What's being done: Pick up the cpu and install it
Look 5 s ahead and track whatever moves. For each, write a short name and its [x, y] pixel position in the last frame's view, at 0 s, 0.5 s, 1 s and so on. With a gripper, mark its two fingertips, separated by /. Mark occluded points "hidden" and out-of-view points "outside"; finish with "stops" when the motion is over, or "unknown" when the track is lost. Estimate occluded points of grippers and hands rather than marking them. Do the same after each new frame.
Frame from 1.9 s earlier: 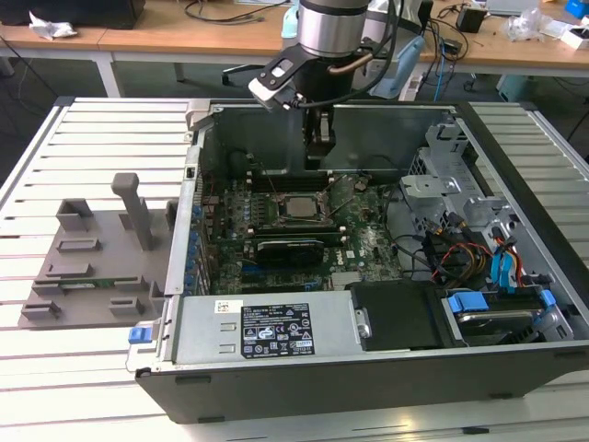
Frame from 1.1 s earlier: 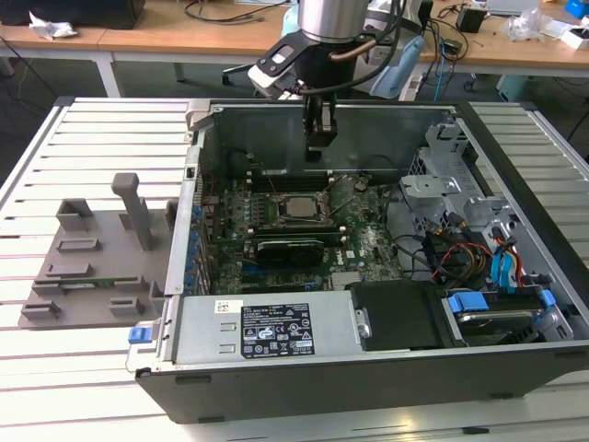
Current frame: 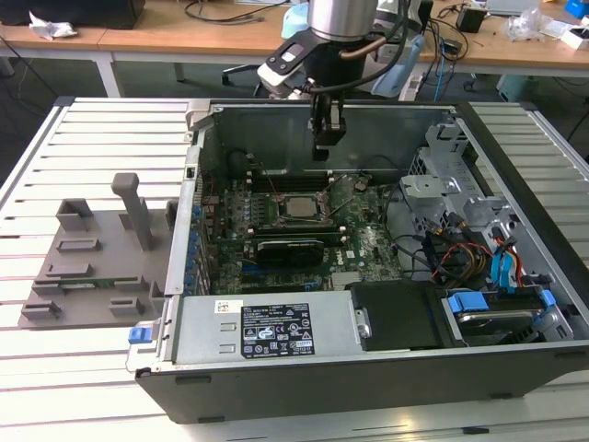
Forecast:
gripper: [319, 160]/[319, 160] [324, 160]/[324, 160] [334, 160]/[334, 160] [341, 160]/[341, 160] [346, 160]/[345, 160] [349, 160]/[349, 160] [355, 160]/[355, 160] [359, 161]/[359, 161] [363, 163]/[363, 163] [365, 164]/[364, 164] [367, 166]/[367, 165]

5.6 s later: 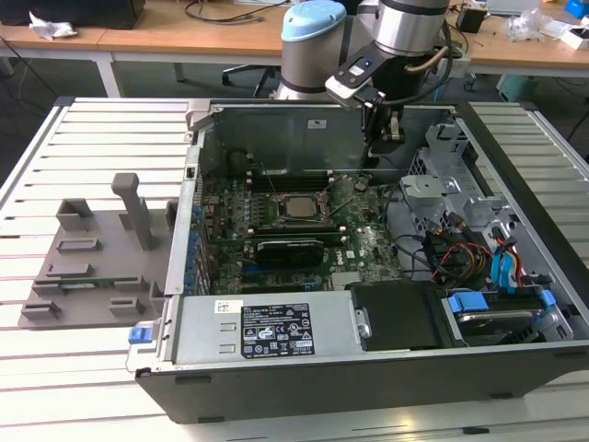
gripper: [369, 167]/[368, 167] [369, 168]/[369, 168] [369, 169]/[369, 169] [368, 172]/[368, 172] [367, 176]/[367, 176] [367, 178]/[367, 178] [366, 181]/[366, 180] [365, 183]/[365, 183] [365, 186]/[364, 186] [362, 189]/[361, 189] [356, 189]/[356, 189]

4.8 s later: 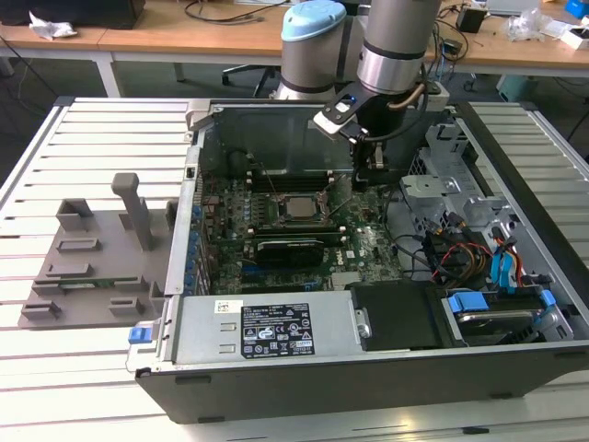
metal CPU socket load plate: [337, 194] [333, 193] [329, 192] [327, 192] [325, 192] [321, 193] [313, 199] [305, 205] stops
gripper: [358, 189]/[358, 189] [352, 190]/[352, 189] [345, 190]/[345, 189] [340, 190]/[340, 190] [336, 190]/[336, 190] [333, 190]/[333, 190] [331, 190]/[331, 190] [326, 190]/[326, 190] [322, 190]/[322, 190] [320, 190]/[320, 190] [317, 190]/[317, 190]

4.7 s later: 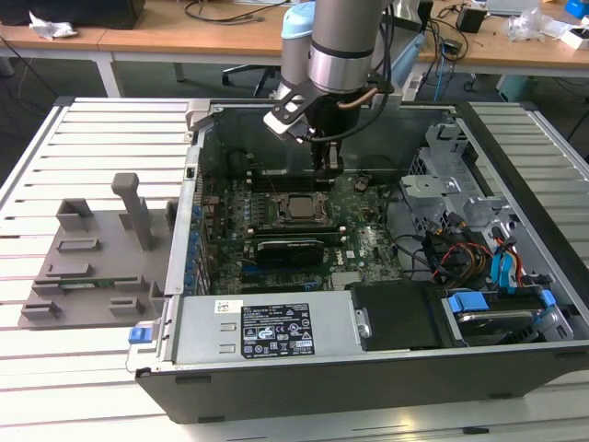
gripper: [319, 190]/[319, 190] [316, 191]/[316, 190] [314, 191]/[314, 190] [310, 191]/[310, 191] [305, 191]/[305, 191] [302, 194]/[302, 193] [300, 196]/[300, 196] [297, 197]/[297, 197] [295, 199]/[295, 198] [292, 200]/[292, 200] [289, 202]/[289, 202]

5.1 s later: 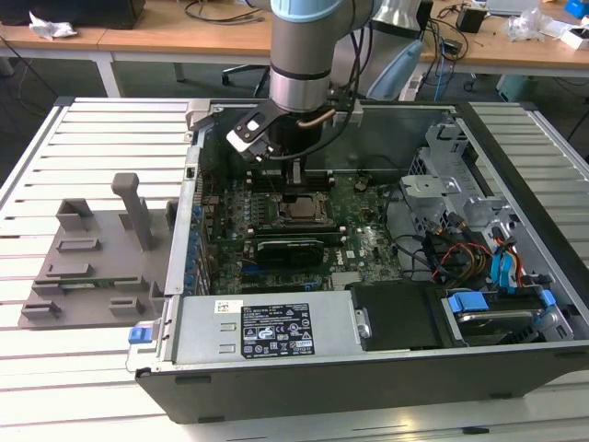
gripper: [289, 203]/[288, 202] [286, 205]/[286, 205] [286, 209]/[286, 208] [286, 210]/[286, 210] [290, 210]/[290, 209] [295, 206]/[295, 206] [296, 202]/[296, 201] [297, 197]/[297, 197] [297, 192]/[297, 192] [298, 187]/[298, 187] [299, 180]/[299, 180]

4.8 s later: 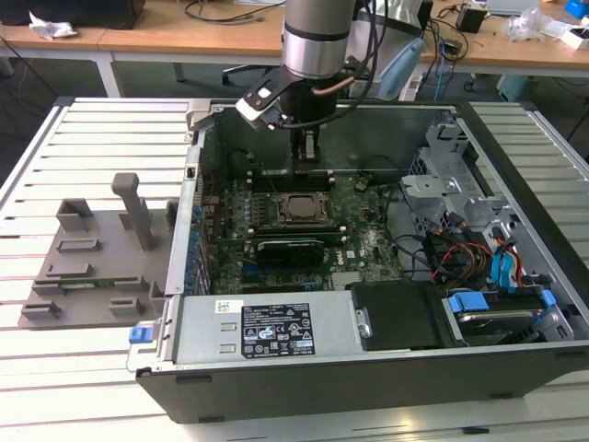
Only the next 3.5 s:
gripper: [298, 182]/[298, 182] [299, 177]/[299, 176] [299, 170]/[299, 170] [300, 163]/[300, 163] stops

